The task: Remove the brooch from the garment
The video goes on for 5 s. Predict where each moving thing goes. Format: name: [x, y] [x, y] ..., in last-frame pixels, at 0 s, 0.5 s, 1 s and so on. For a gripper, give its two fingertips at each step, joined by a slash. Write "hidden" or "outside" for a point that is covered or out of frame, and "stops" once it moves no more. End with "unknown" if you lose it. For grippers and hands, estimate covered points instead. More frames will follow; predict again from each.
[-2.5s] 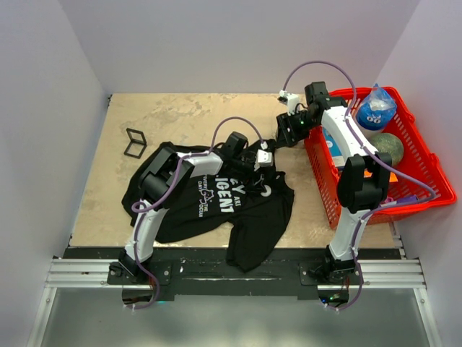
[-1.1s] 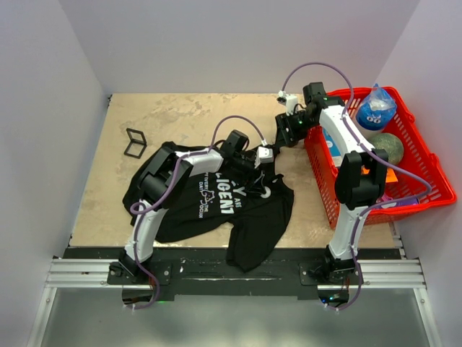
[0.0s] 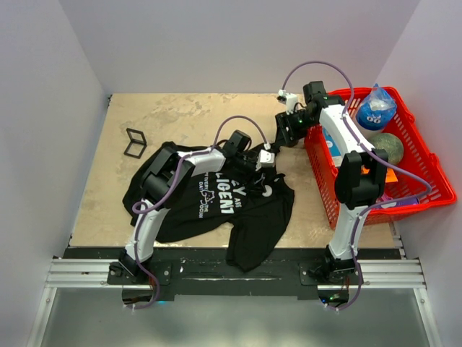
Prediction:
round white brooch: [266, 191] [270, 188] [274, 183] [276, 181] [273, 183] [261, 183] [261, 184] [263, 181] [264, 184] stops
robot's left gripper: [266, 176]/[265, 192] [269, 175]/[269, 189] [270, 174]/[271, 184] [271, 175]/[272, 177] [269, 176]/[272, 185] [255, 174]/[258, 183] [258, 170]/[261, 175] [262, 171]/[262, 171] stops
robot's right gripper: [276, 146]/[284, 143] [275, 145]/[283, 142] [276, 142]/[285, 139] [278, 138]/[287, 135] [276, 139]/[285, 136] [283, 134]/[290, 129] [277, 172]/[279, 170] [271, 184]/[275, 182] [266, 179]/[270, 177] stops

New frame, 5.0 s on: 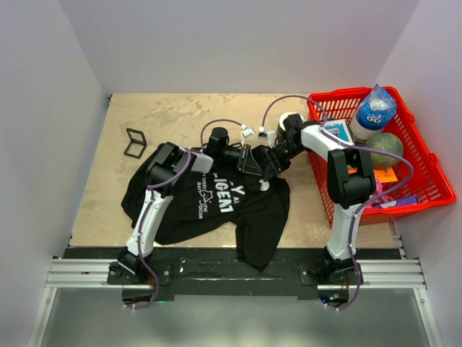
round white brooch: [264, 185] [264, 184] [264, 182] [263, 163] [263, 158] [267, 150] [268, 150] [266, 149] [266, 149] [266, 148] [254, 142]
robot's left gripper: [263, 173]/[263, 173] [263, 173]/[263, 173] [263, 173]/[263, 173] [264, 171]/[264, 171] [264, 168]/[264, 168] [264, 164]/[265, 166] [259, 144]/[260, 147] [262, 141]/[262, 144] [264, 145]/[264, 147] [264, 145]/[264, 145] [247, 126]/[247, 126]
robot's right gripper: [263, 180]/[267, 178] [261, 183]/[264, 182] [264, 183]/[265, 183] [264, 161]/[265, 161] [266, 156]/[266, 155] [270, 147]/[271, 147] [270, 148]/[271, 148] [268, 147]/[268, 147] [268, 148]/[269, 147] [269, 148]/[275, 145] [268, 136]/[276, 131]

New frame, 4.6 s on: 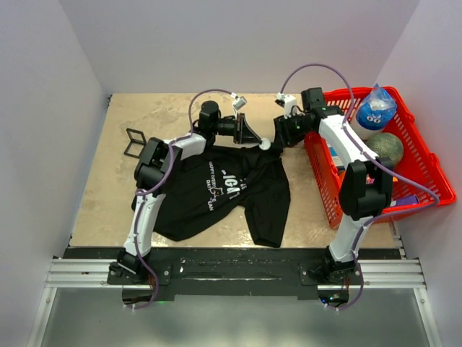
round white brooch: [265, 144] [250, 142] [243, 142] [244, 143] [244, 144] [244, 145] stops
robot's left gripper: [261, 141]/[261, 141] [243, 129]/[244, 130] [239, 136]/[239, 137] [242, 139]/[242, 139] stops
robot's right gripper: [274, 147]/[281, 143] [259, 138]/[267, 133] [251, 142]/[258, 137] [240, 142]/[248, 137] [243, 142]/[246, 139] [244, 142]/[246, 140] [244, 143]/[246, 142] [245, 143]/[246, 142] [243, 141]/[245, 141] [242, 142]/[244, 142] [240, 145]/[242, 144]

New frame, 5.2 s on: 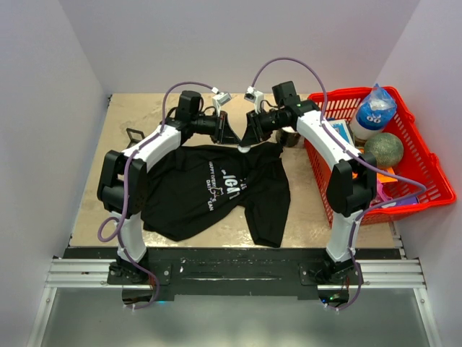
round white brooch: [244, 147] [243, 146] [243, 147] [243, 149] [244, 148] [244, 148] [243, 146] [242, 147] [241, 146] [240, 142] [240, 138]
robot's left gripper: [242, 142]/[242, 143] [242, 140]/[242, 140] [240, 142]/[241, 142] [241, 143]/[241, 143] [241, 143]/[241, 143] [242, 143]/[242, 144] [242, 140]/[242, 140] [241, 141]/[241, 141] [240, 140]/[241, 140] [239, 136]/[239, 136] [237, 133]/[237, 134]
robot's right gripper: [240, 145]/[242, 144] [240, 142]/[241, 141] [240, 145]/[241, 144] [241, 147]/[243, 145] [242, 147]/[244, 144] [243, 147]/[244, 146] [242, 144]/[243, 143] [241, 145]/[242, 144] [240, 144]/[242, 144] [237, 141]/[242, 140] [241, 134]/[246, 134]

